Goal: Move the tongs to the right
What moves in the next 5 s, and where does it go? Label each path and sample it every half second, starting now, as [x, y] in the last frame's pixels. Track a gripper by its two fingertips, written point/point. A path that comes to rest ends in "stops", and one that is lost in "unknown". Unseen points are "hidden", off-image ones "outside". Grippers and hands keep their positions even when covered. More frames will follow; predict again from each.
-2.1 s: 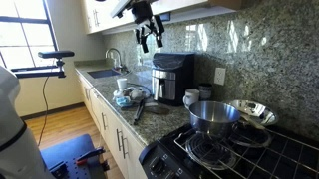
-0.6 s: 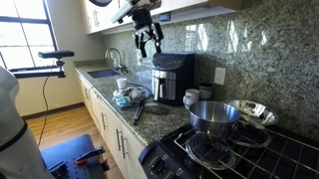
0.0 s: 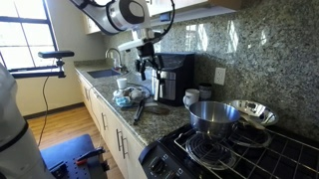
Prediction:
gripper: [159, 79]/[145, 80] [156, 93]/[141, 93] [149, 99]/[134, 98] [147, 106]/[131, 105] [141, 115]/[126, 114] [141, 116]/[126, 116] [142, 116]/[128, 116] [143, 115]/[128, 115] [144, 115]/[129, 116] [146, 116]/[131, 117] [143, 116]/[136, 116]

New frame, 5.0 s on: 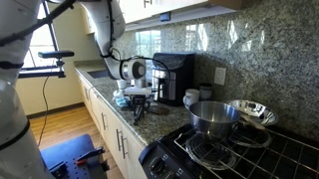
black tongs: [139, 111] [140, 111] [139, 109] [139, 102] [139, 96] [135, 97] [131, 97] [135, 99] [141, 102] [148, 104] [156, 107]
gripper: [143, 116]/[136, 116] [143, 116]/[138, 116] [141, 114]/[136, 114] [142, 106]/[137, 107] [143, 99]/[138, 100] [139, 98]/[134, 98] [131, 100]/[126, 100] [133, 103]/[127, 102] [140, 106]/[135, 104] [146, 109]/[142, 108] [154, 112]/[150, 110]

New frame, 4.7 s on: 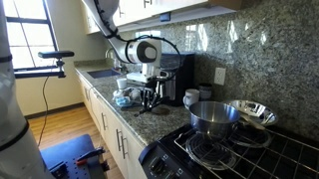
black tongs: [152, 106] [159, 107] [160, 111] [161, 115] [162, 119] [162, 121] stops
gripper: [150, 111]/[146, 109] [157, 113]/[153, 111] [159, 117]/[156, 115] [158, 123]/[155, 121] [158, 124]/[154, 122] [161, 124]/[152, 119] [160, 122]/[149, 117] [159, 121]/[148, 116] [158, 120]/[147, 115] [155, 113]/[143, 109] [151, 101]/[139, 98]

